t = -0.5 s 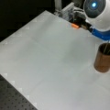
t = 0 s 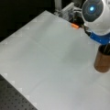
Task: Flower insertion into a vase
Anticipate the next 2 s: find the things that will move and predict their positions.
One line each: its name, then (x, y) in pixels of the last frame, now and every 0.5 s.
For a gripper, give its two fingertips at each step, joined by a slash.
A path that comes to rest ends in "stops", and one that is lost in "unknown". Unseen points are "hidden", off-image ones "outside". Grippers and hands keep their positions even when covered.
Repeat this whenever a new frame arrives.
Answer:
gripper: outside (108, 39)/outside (102, 35)/outside (93, 26)/(108, 35) (77, 25)/(90, 34)

